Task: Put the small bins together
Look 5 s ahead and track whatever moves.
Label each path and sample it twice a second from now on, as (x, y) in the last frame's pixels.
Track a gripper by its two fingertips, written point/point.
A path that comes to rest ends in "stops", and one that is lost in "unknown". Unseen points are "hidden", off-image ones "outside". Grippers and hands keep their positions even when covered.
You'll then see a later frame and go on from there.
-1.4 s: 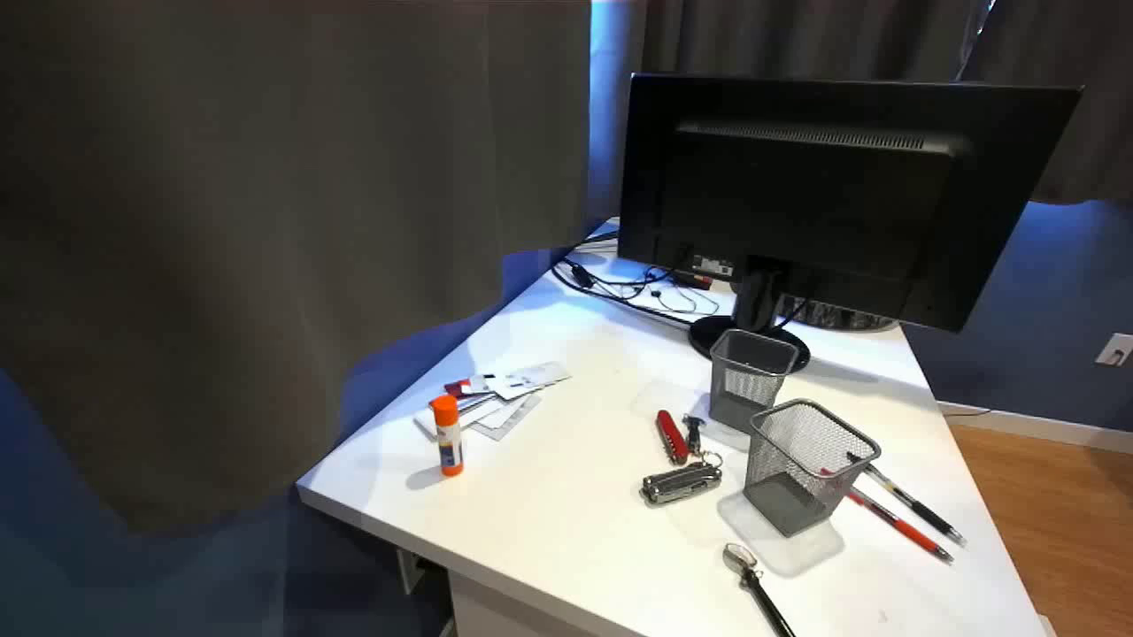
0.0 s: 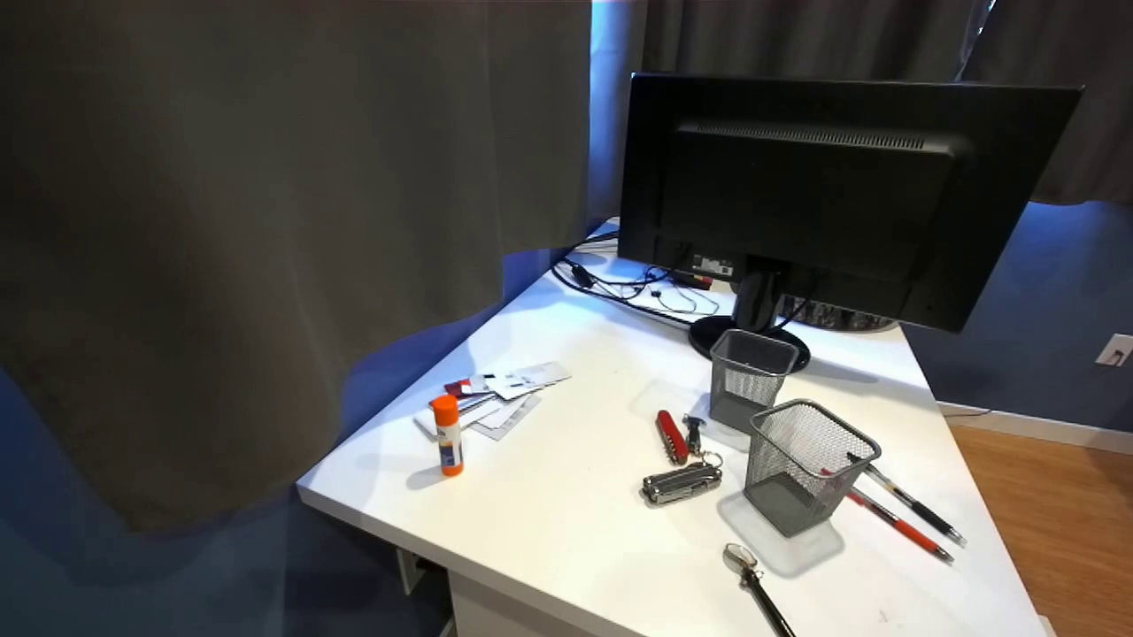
gray mesh bin: (804, 467) (804, 467) (804, 467) (804, 467) (804, 467) (804, 467) (804, 467) (804, 467) (804, 467) (813, 465) (842, 433)
gripper: outside outside outside outside (1110, 348)/outside (977, 350)/(982, 391) (917, 374)/(889, 403) (873, 391)/(845, 419) (853, 408)/(833, 432) (840, 425)/(834, 433) (841, 409)/(839, 411)

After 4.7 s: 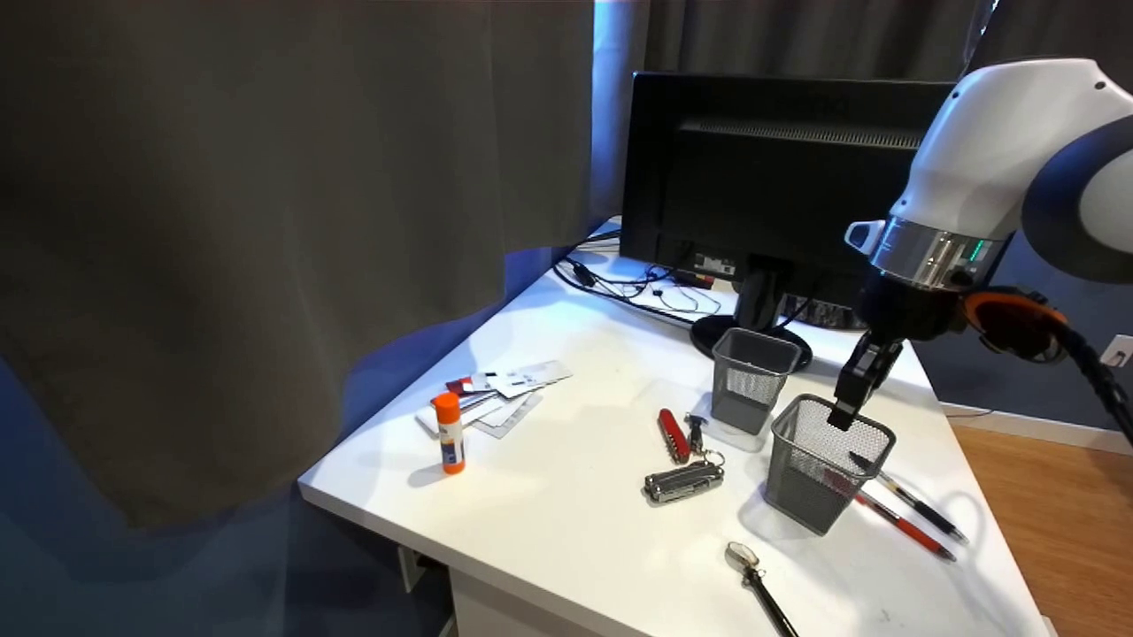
gray mesh bin: (823, 464) (859, 405) (879, 339) (842, 293) (800, 299) (779, 304) (775, 318) (775, 335) (775, 352) (772, 364) (768, 375)
gripper: (839, 423)/(837, 425) (852, 389)/(851, 391) (885, 288)/(885, 290) (845, 240)/(845, 241) (802, 264)/(801, 265) (789, 265)/(789, 267) (784, 283)/(783, 285) (788, 300)/(788, 301) (788, 315)/(787, 316) (785, 315)/(780, 322) (786, 275)/(773, 290)

